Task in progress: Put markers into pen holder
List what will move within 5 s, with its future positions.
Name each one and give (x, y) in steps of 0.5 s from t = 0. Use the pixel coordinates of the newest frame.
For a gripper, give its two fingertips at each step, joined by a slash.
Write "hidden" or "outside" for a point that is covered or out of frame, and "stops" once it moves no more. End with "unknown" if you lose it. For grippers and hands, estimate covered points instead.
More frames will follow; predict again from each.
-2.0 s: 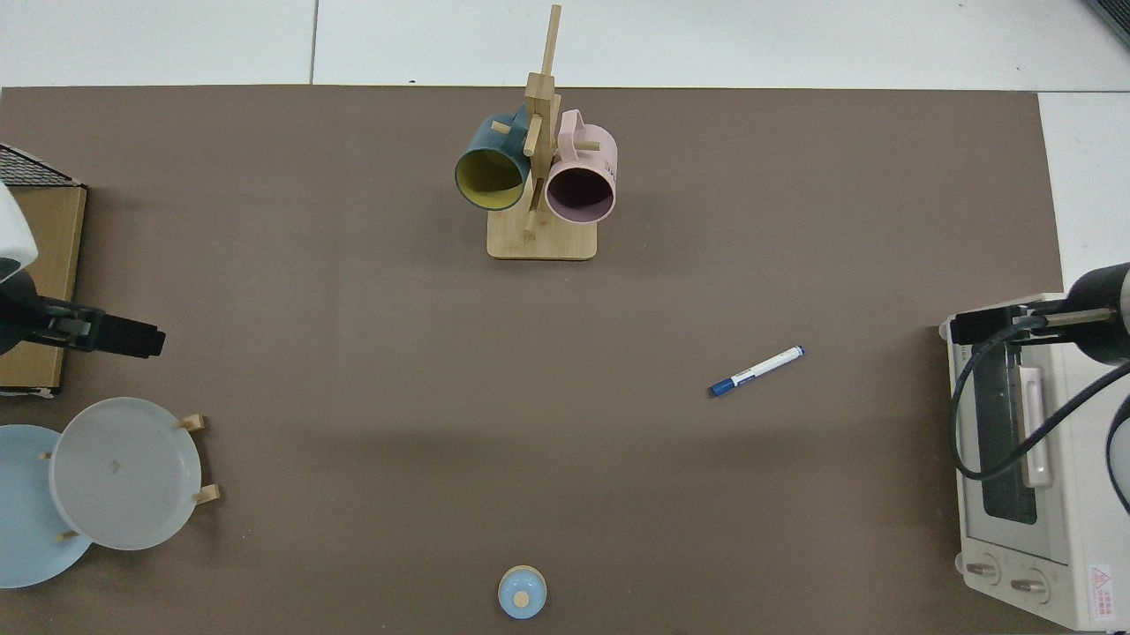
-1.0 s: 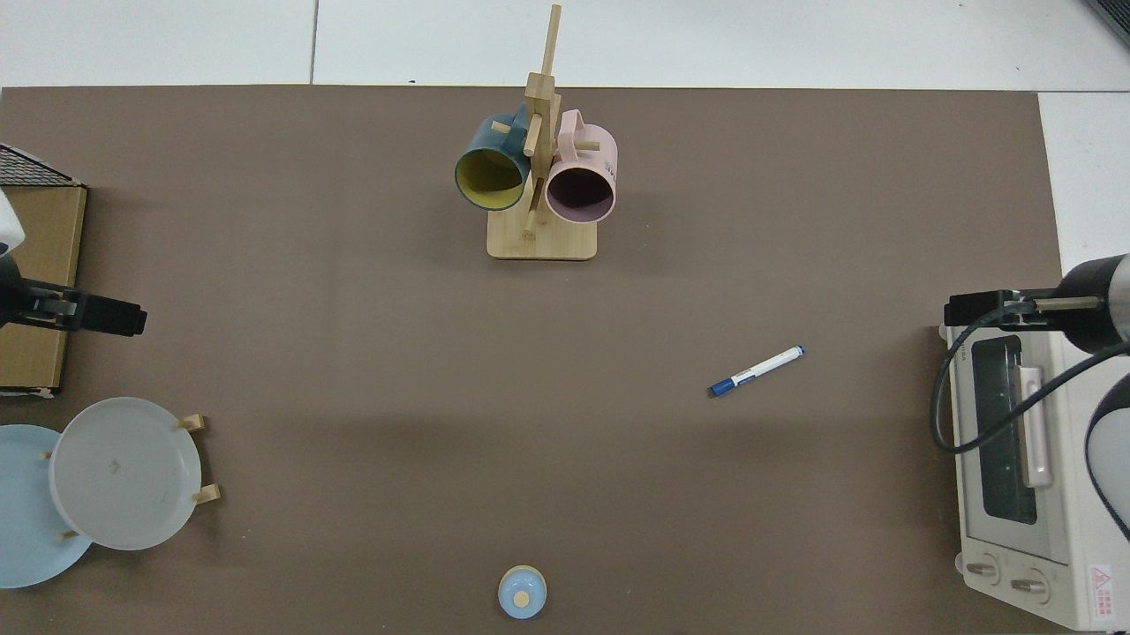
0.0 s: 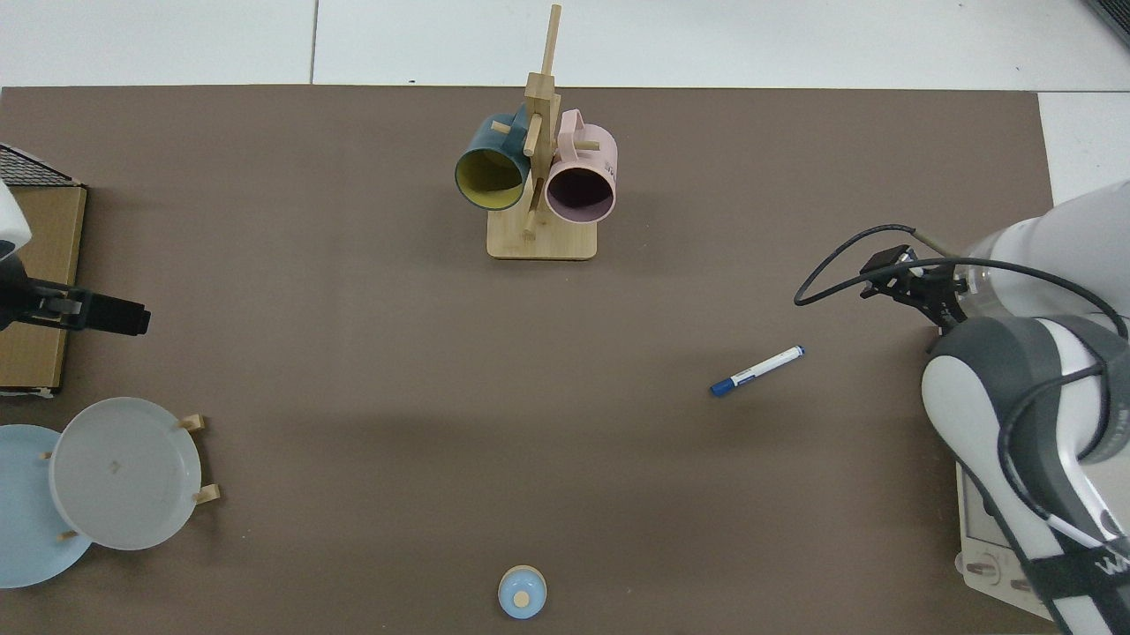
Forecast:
white marker with blue cap: (757, 370) (757, 370) (757, 370) (757, 370) (757, 370) (757, 370) (757, 370) (753, 362) (738, 347) (636, 341) (493, 359)
robot's left gripper: (148, 326)/(57, 312) (157, 327)/(69, 314) (158, 328)/(70, 315) (159, 330)/(71, 317) (158, 329)/(69, 318) (158, 329)/(69, 318) (158, 329)/(69, 318) (158, 334)/(73, 312) (186, 335)/(117, 277) (238, 334)/(197, 250) (298, 336)/(280, 244)
robot's right gripper: (870, 379)/(825, 320) (821, 376)/(791, 317) (799, 378)/(771, 321) (796, 384)/(767, 329) (796, 388)/(766, 335) (793, 375)/(774, 341) (783, 362)/(778, 352) (777, 354)/(772, 343) (786, 338)/(780, 326) (670, 338)/(666, 323) (541, 363)/(540, 348)

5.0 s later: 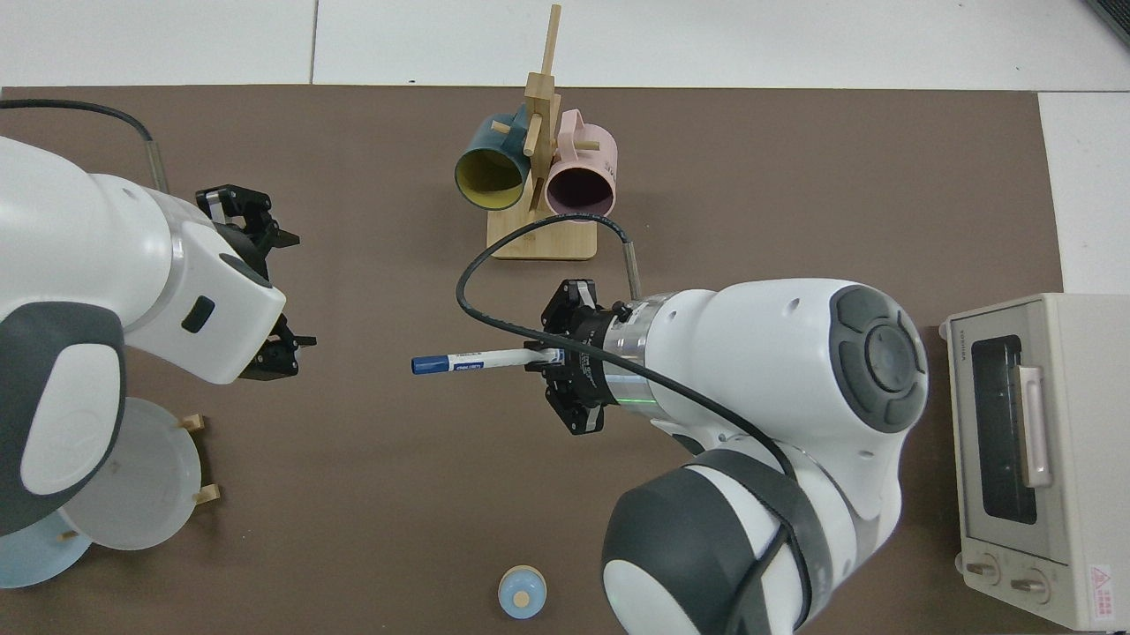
white marker with blue cap: (489, 360) (472, 353) (471, 354) (470, 356) (444, 356) (334, 333) (233, 318) (38, 301) hidden hidden hidden
robot's left gripper: (300, 337)/(283, 244) (372, 394)/(364, 303) (422, 417)/(415, 324) (436, 371)/(433, 346) (435, 370)/(433, 352) (301, 349)/(296, 333) (69, 334)/(61, 318) outside outside stops
robot's right gripper: (539, 364)/(538, 348) (518, 364)/(518, 348) (514, 365)/(514, 350) (511, 369)/(512, 353) (513, 370)/(513, 352) (606, 380)/(589, 296) (775, 342)/(725, 273) (916, 352)/(836, 307) (1043, 370)/(951, 353) (1083, 353)/(991, 357) (1101, 333)/(1008, 336)

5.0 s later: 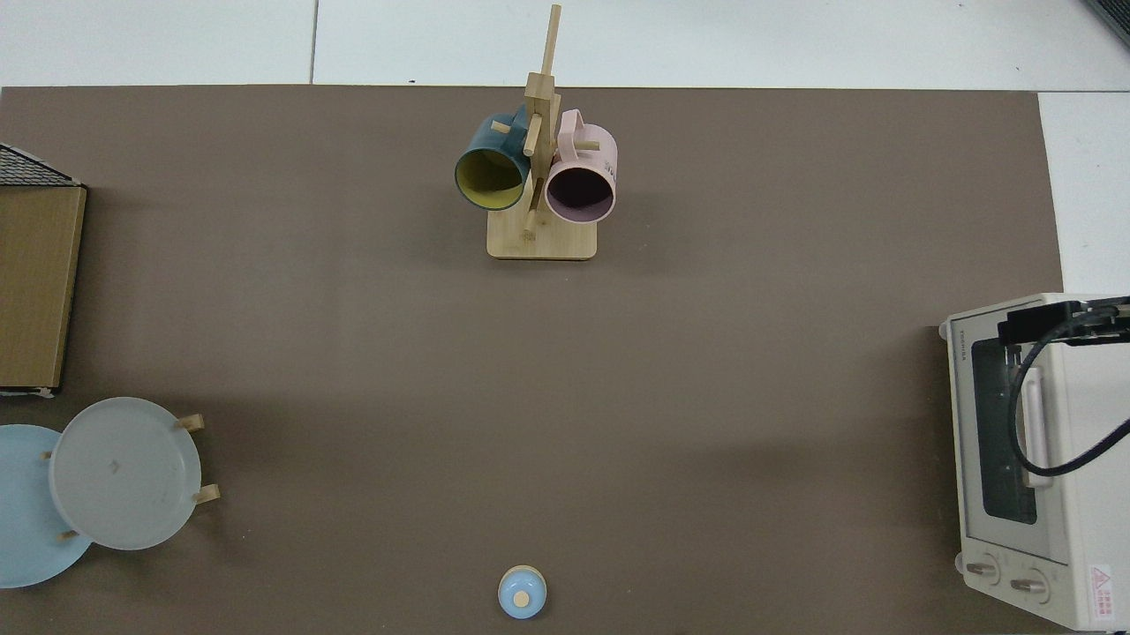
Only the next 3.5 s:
robot's left gripper: outside outside (97, 291)/(33, 230) (224, 293)/(146, 260) (236, 289)/(146, 270) (177, 306)/(84, 291) (178, 319)/(85, 300) (183, 329)/(91, 315)

